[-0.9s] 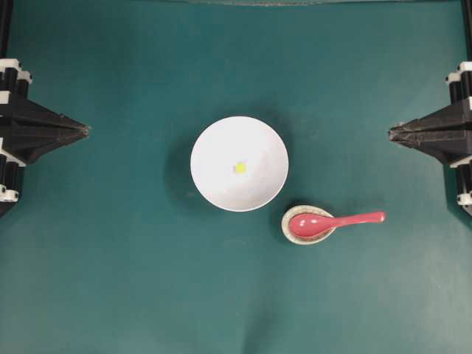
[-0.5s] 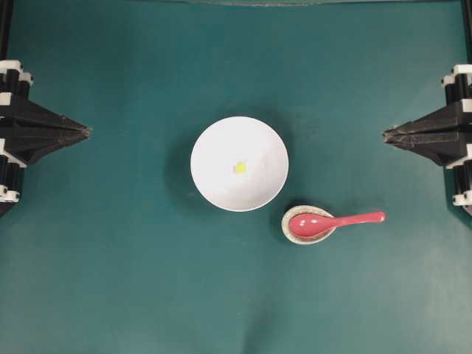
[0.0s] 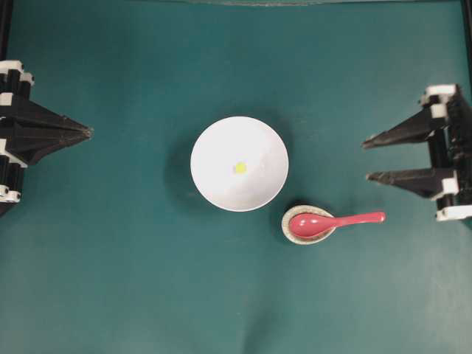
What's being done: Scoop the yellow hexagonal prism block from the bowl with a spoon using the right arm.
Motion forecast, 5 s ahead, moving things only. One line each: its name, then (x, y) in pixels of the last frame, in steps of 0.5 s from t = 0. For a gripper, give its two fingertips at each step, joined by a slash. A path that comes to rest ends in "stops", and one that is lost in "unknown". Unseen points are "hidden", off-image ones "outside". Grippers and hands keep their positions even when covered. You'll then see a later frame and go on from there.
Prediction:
red spoon: (332, 223) (332, 223) (332, 223) (332, 223) (332, 223) (329, 214) (322, 194) (308, 162) (289, 155) (282, 156) (276, 158)
robot's left gripper: (89, 125)/(88, 133) (89, 125)/(88, 133) (95, 128)/(95, 135) (98, 129)/(98, 136) stops
robot's right gripper: (376, 186)/(370, 133) (351, 221)/(342, 175) (344, 244)/(337, 202) (348, 241)/(342, 201) (346, 238)/(341, 204) (347, 233)/(342, 208) (338, 208)/(336, 182) (320, 172)/(321, 146) (296, 160)/(299, 135) (286, 163)/(289, 138) (282, 170)/(284, 146)

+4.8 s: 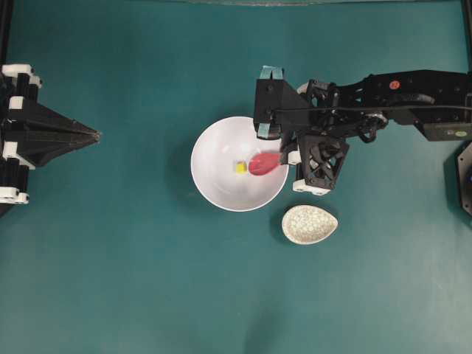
red spoon: (282, 159) (267, 157) (251, 156) (244, 155) (242, 154) (242, 153) (245, 152) (248, 153) (251, 157) (254, 161) (259, 152)
yellow hexagonal block: (240, 168) (226, 161) (212, 155) (205, 151) (204, 149) (203, 148) (208, 150) (214, 154) (218, 158) (221, 161) (224, 153)
robot's right gripper: (286, 166)/(288, 142) (274, 173)/(276, 148) (250, 164)/(253, 139) (246, 162)/(249, 137) (245, 161)/(248, 136) (243, 160)/(246, 135) (246, 159)/(250, 134) (249, 159)/(253, 134) (253, 160)/(257, 136) (262, 170)/(265, 145) (272, 165)/(275, 137)

